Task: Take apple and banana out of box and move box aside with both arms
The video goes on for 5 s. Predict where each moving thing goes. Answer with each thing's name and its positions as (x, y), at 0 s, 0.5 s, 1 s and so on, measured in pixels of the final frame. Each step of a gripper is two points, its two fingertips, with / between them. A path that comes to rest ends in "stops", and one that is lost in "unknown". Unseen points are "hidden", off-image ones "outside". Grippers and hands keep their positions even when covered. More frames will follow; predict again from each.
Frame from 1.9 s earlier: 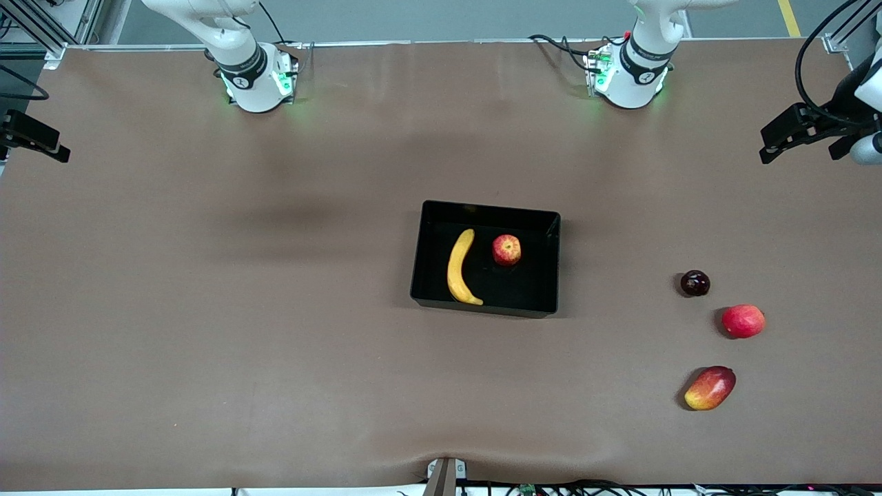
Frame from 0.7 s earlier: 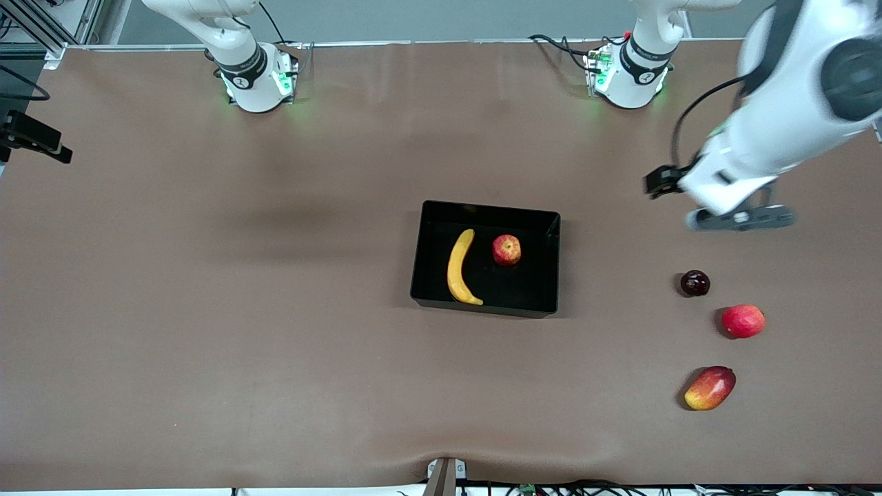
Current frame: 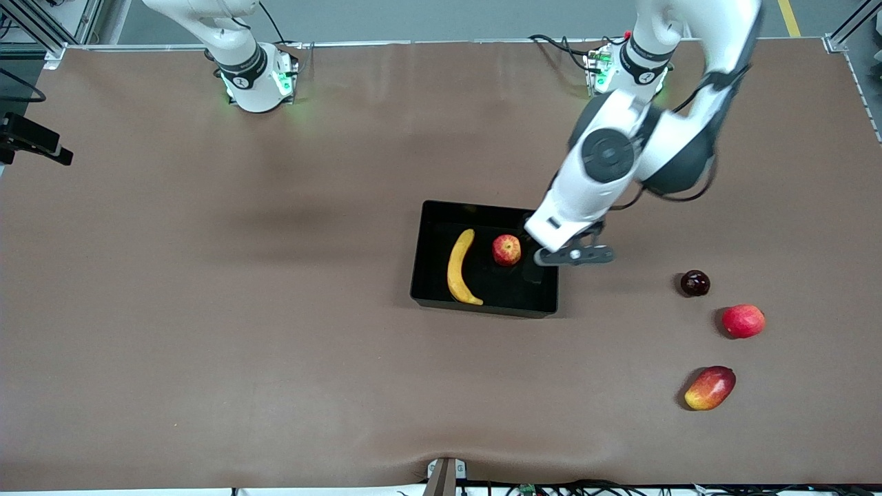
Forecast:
red-yellow apple: (507, 249) hidden hidden hidden hidden (667, 313) (679, 329) (682, 335) stops
robot's left gripper: (528, 238)/(571, 237) (491, 252)/(528, 248) (491, 251)/(525, 245) (493, 256)/(517, 252) (531, 271)/(560, 268) (642, 307)/(672, 307) (669, 329)/(697, 328) (665, 331)/(692, 332) (667, 335)/(707, 336) (612, 303)/(655, 307) (477, 266)/(517, 269)
robot's right gripper: (15, 159)/(69, 160) (15, 159)/(69, 160) (15, 159)/(69, 160) (17, 159)/(72, 160) (44, 173)/(95, 172) (71, 191)/(119, 189) (71, 191)/(119, 189) (76, 192)/(125, 189) stops

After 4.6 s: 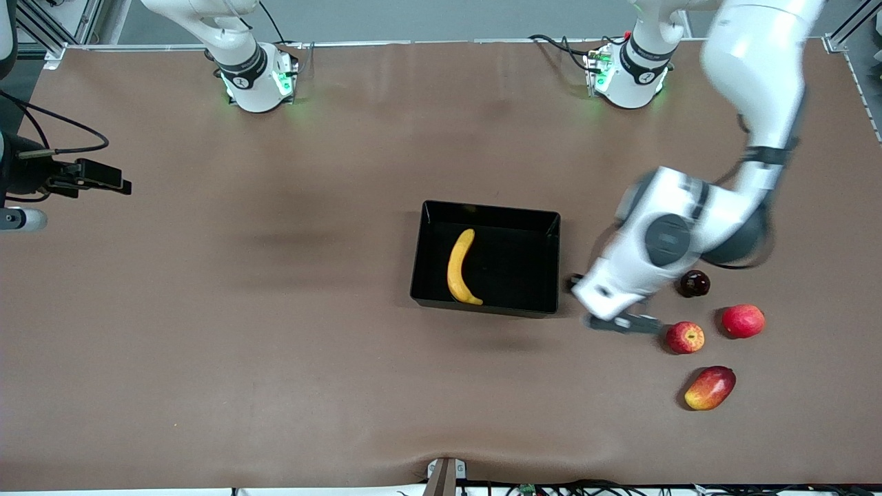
yellow banana: (460, 267) (460, 267) (460, 267) (477, 278) (509, 298) (540, 317) (584, 323) (629, 327) (638, 328) stops
black box: (487, 258) (487, 258) (487, 258) (487, 261) (487, 267) (488, 273) (488, 273) (488, 273) (464, 276) (434, 280) (353, 275)
robot's left gripper: (579, 294)/(622, 298) (456, 262)/(494, 265) (431, 260)/(467, 265) (442, 267)/(460, 270) (460, 281)/(475, 283) (517, 315)/(533, 314) (584, 329)/(601, 330) (619, 326)/(634, 329) (623, 324)/(637, 328) (619, 328)/(642, 334) (652, 325)/(698, 333)
robot's right gripper: (79, 192)/(128, 189) (80, 191)/(129, 187) (80, 190)/(129, 187) (93, 198)/(139, 194) (171, 221)/(215, 220) (264, 236)/(307, 237) (380, 248)/(419, 252) (406, 258)/(440, 261) (418, 271)/(425, 272) (379, 269)/(381, 270) (288, 261)/(290, 261)

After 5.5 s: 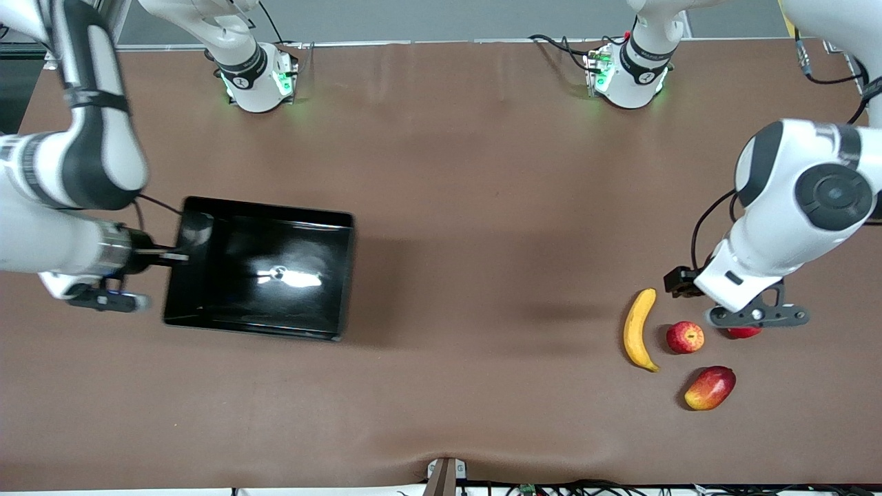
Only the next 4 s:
black box: (260, 267) (210, 260) (199, 257) stops
robot's left gripper: (675, 293)/(727, 292) (729, 265)/(785, 256) (752, 240)/(811, 229) (750, 207)/(811, 200) (748, 193)/(809, 187) stops
robot's right gripper: (189, 260)/(191, 260) (140, 255)/(141, 255) (135, 257)/(137, 257) (138, 258)/(150, 257) (88, 294)/(127, 287) (98, 330)/(145, 314) (80, 273)/(130, 263) (48, 174)/(104, 160) (45, 159)/(103, 150)

